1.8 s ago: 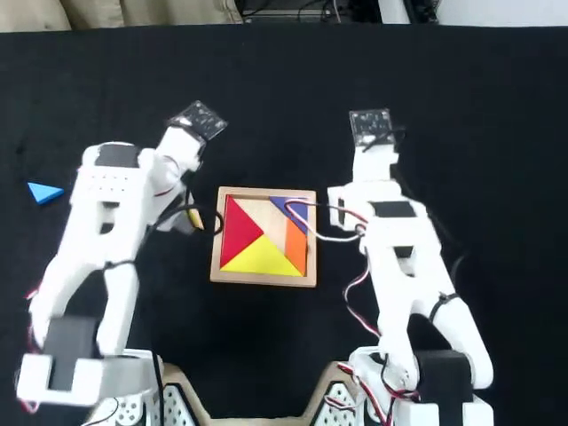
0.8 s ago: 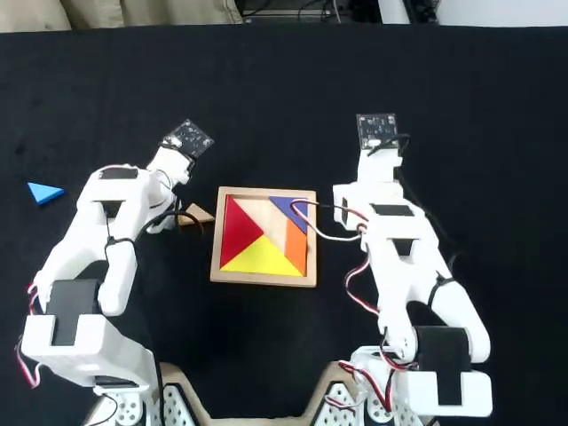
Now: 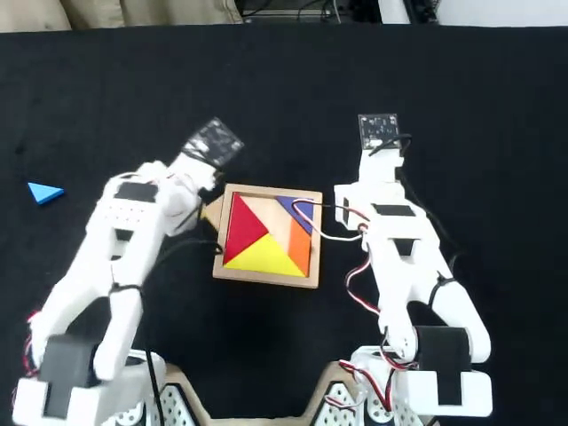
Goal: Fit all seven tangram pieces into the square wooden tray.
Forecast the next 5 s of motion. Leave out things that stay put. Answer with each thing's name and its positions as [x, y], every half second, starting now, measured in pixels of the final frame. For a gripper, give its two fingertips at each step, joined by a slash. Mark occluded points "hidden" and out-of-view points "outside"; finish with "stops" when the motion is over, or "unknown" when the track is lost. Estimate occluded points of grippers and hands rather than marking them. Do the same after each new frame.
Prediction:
small tan triangle: [214, 213] [213, 215] hidden hidden hidden [197, 223] [193, 224] [193, 224] [193, 224] [192, 224] [196, 221]
left gripper: [201, 218]/[192, 224] [217, 215]/[197, 222] [226, 213]/[198, 220] [224, 213]/[195, 220] [218, 214]/[191, 220] [211, 214]/[186, 219] [206, 216]/[184, 219] [203, 216]/[184, 219] [201, 217]/[184, 219] [203, 215]/[184, 219] [209, 209]/[187, 215]

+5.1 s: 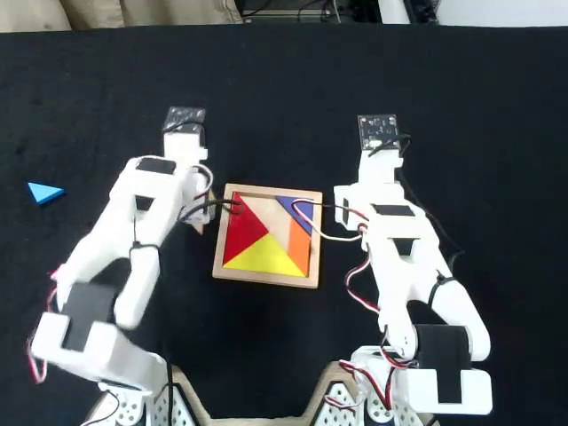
small tan triangle: [197, 220] hidden hidden [280, 232] [280, 231] [279, 230] [281, 231] [282, 233] [282, 233] [284, 235] [286, 240]
left gripper: [210, 208]/[188, 214] [264, 225]/[244, 227] [275, 227]/[257, 227] [287, 228]/[269, 226] [288, 226]/[272, 225] [283, 222]/[267, 222] [287, 223]/[271, 224] [286, 222]/[271, 224] [281, 220]/[268, 221] [272, 214]/[258, 216] [252, 199]/[235, 203]
right gripper: [360, 226]/[371, 226] [378, 224]/[389, 224] stops

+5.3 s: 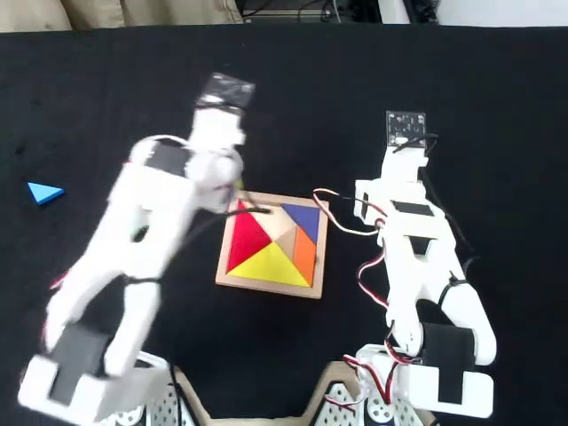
green square: hidden [139, 216] [139, 216] [142, 219] [204, 210] hidden [277, 223] stops
left gripper: [240, 191]/[222, 195] [177, 223]/[152, 219] [157, 228]/[132, 214] [154, 230]/[133, 211] [216, 221]/[195, 203] [271, 225]/[250, 208] [289, 232]/[267, 214] [280, 221]/[258, 205] [263, 202]/[243, 191] [265, 208]/[247, 199] [271, 219]/[256, 213]

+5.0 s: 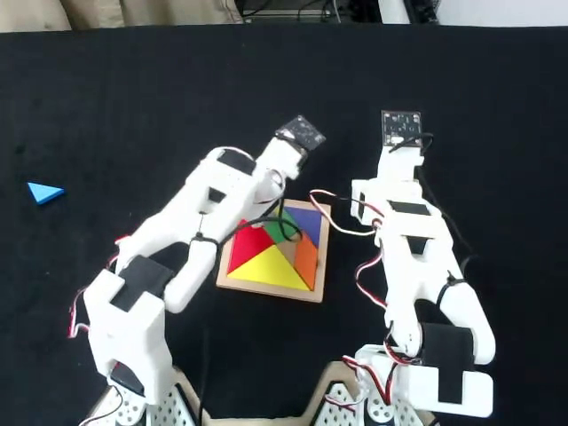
small blue triangle: [44, 192] [44, 192] [44, 192] [44, 192] [57, 193] [126, 207] [167, 219] [167, 219] [169, 220] [167, 212] [161, 193]
left gripper: [271, 219]/[256, 213] [185, 194]/[169, 195] [100, 168]/[83, 177] [31, 155]/[15, 169] [46, 184]/[37, 194] [121, 193]/[115, 204] [154, 197]/[147, 205] [154, 232]/[148, 220] [165, 237]/[159, 214] [170, 229]/[164, 203] [165, 202]/[158, 184]

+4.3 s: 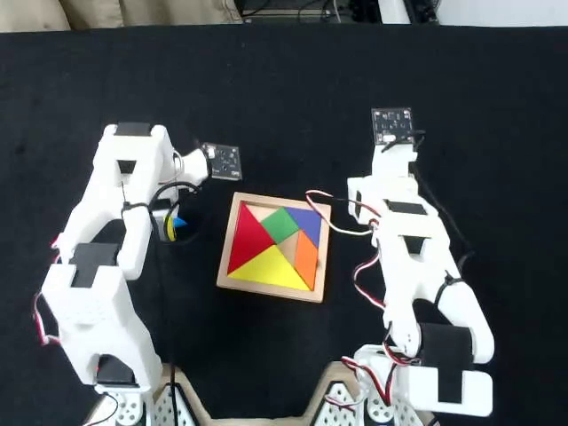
small blue triangle: [169, 220] [163, 201] [157, 181] [154, 175] [154, 179] stops
left gripper: [171, 240]/[166, 210] [167, 213]/[160, 192] [162, 186]/[154, 173] [153, 180]/[146, 170] [141, 188]/[136, 176] [145, 193]/[135, 179] [174, 193]/[145, 178] [179, 195]/[147, 178] [177, 194]/[147, 178] stops

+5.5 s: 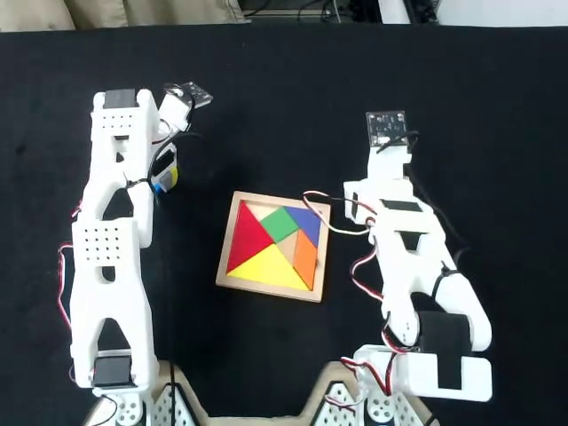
small blue triangle: [158, 182] [151, 185] [154, 185] [154, 185] [155, 183] [160, 178] [167, 172] stops
left gripper: [169, 190]/[151, 176] [157, 197]/[142, 178] [149, 206]/[142, 178] [152, 209]/[146, 178] [152, 204]/[148, 175] [157, 200]/[153, 172] [166, 198]/[159, 169] [179, 195]/[166, 169] [184, 187]/[168, 168] stops

